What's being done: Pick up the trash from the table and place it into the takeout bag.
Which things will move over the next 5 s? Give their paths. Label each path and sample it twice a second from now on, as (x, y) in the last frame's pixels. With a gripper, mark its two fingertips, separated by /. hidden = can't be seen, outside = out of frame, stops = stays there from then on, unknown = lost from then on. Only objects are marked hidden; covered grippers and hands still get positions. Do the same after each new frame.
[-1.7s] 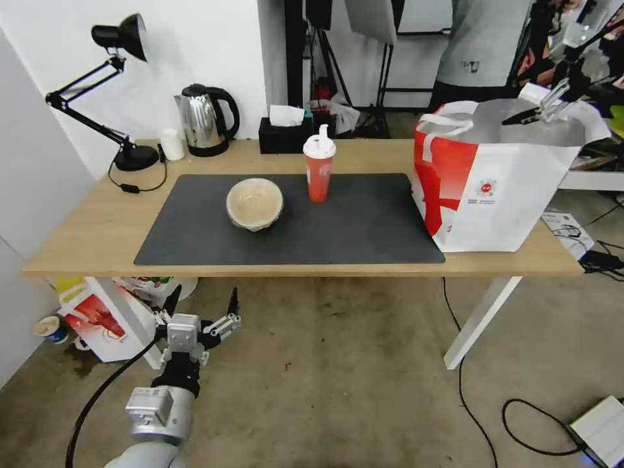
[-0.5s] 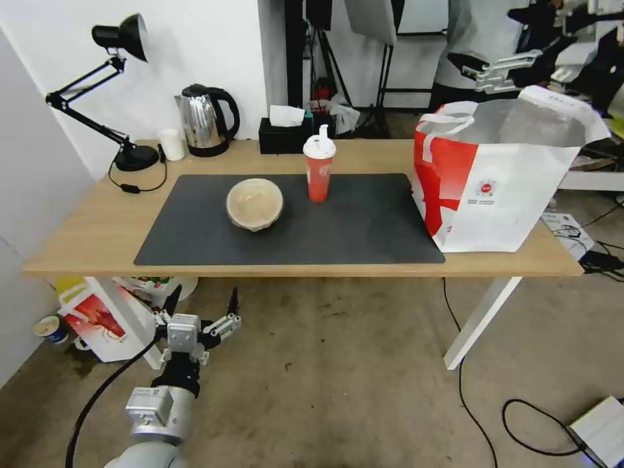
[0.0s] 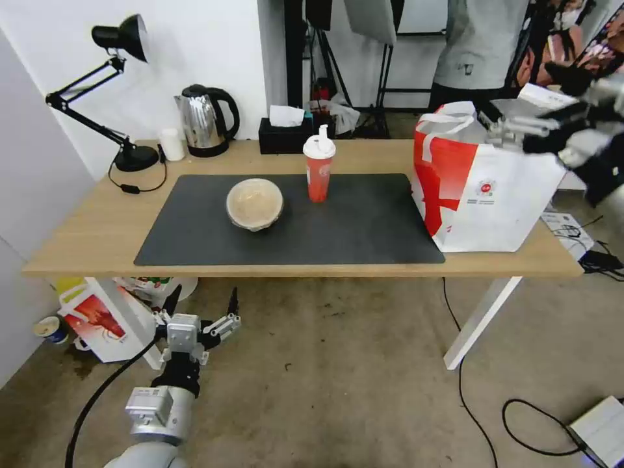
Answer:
robot's right gripper: (546, 64)/(473, 93) (539, 119)/(469, 136) (536, 146)/(469, 157) (513, 180)/(451, 189) (494, 202)/(431, 212) (484, 211)/(417, 225) (462, 232)/(397, 246) (464, 249)/(400, 260) (476, 256)/(408, 267) (466, 271)/(399, 281) (468, 278)/(401, 286)

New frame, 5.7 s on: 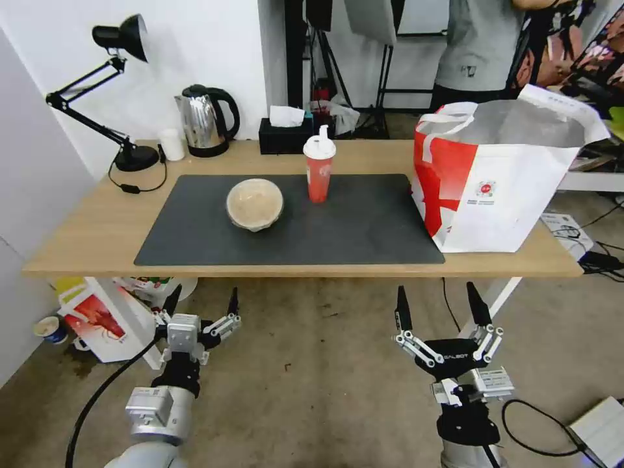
robot's right gripper: (469, 283)/(403, 287) (466, 282)/(400, 286) (469, 278)/(402, 283) (472, 276)/(405, 281) (476, 274)/(408, 279) (468, 268)/(401, 278) (449, 219)/(390, 248) (435, 196)/(385, 224) (406, 185)/(366, 207) (376, 171)/(339, 188) (368, 167)/(332, 182)

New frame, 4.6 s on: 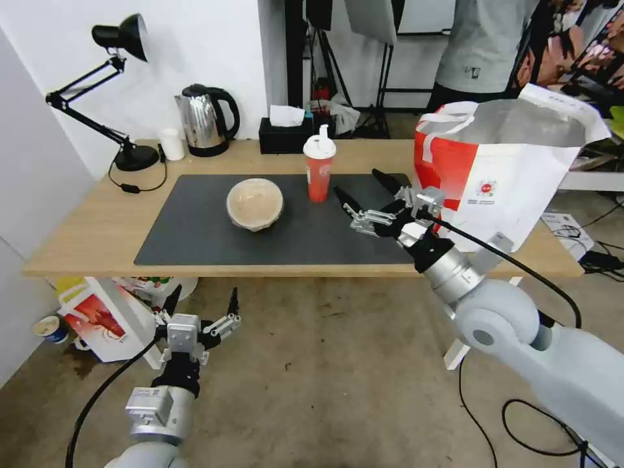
robot's right gripper: (373, 171)/(336, 188) (366, 169)/(330, 183) (362, 167)/(327, 179) (358, 164)/(323, 176) (350, 165)/(316, 175) (349, 163)/(315, 173) (343, 165)/(309, 173) (339, 165)/(305, 174) (342, 167)/(308, 176) (352, 167)/(317, 174) (346, 169)/(312, 176)

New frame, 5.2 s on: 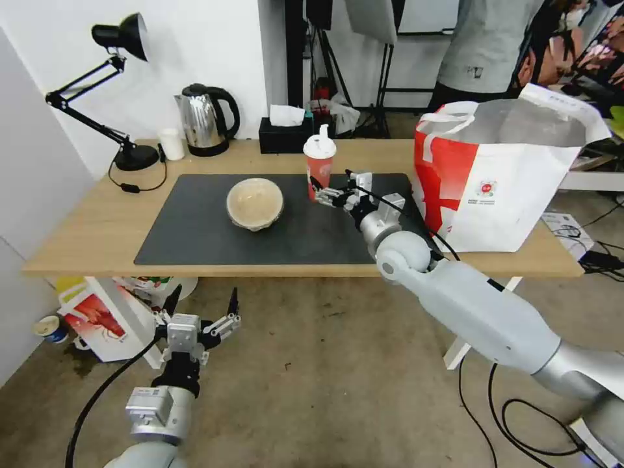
robot's right gripper: (345, 171)/(311, 177) (343, 168)/(309, 174) (339, 167)/(305, 172) (338, 167)/(304, 173) (344, 165)/(310, 170) (346, 161)/(312, 166) (343, 160)/(310, 165) (338, 160)/(306, 165) (335, 157)/(303, 163) (336, 156)/(304, 161) (337, 162)/(305, 167)

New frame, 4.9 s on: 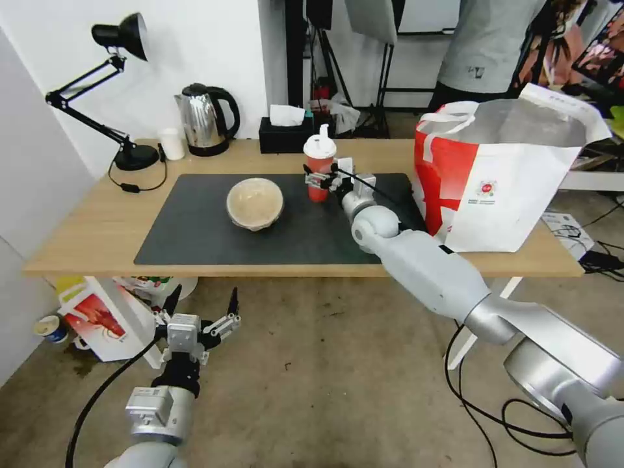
red drink cup with white lid and straw: (319, 168) (319, 168) (319, 168) (319, 168) (321, 164) (323, 158) (326, 148) (326, 115) (349, 70) (396, 35) (447, 27)
robot's right gripper: (336, 160)/(304, 165) (336, 166)/(305, 171) (335, 167)/(304, 172) (332, 163)/(304, 168) (324, 162)/(311, 164) (320, 157)/(317, 157) (323, 147)/(322, 147) (318, 119)/(317, 119) (345, 67)/(343, 67) (383, 38)/(381, 38) (441, 22)/(440, 22)

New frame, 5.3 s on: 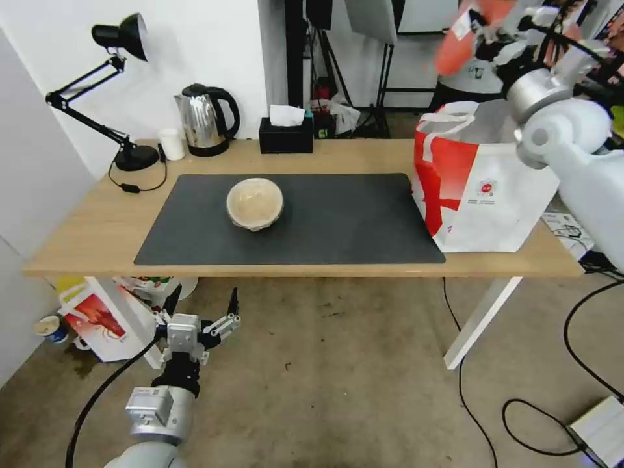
red drink cup with white lid and straw: (477, 21) (508, 26) (512, 46) (514, 55) (517, 57) (514, 65) (508, 75) hidden hidden hidden hidden
robot's right gripper: (475, 11)/(474, 11) (508, 23)/(506, 23) (505, 47)/(503, 47) (508, 55)/(507, 55) (512, 53)/(511, 53) (530, 49)/(506, 49) (533, 54)/(489, 54) (525, 58)/(480, 59) (512, 57)/(466, 57) (513, 54)/(461, 54) (516, 96)/(460, 99)

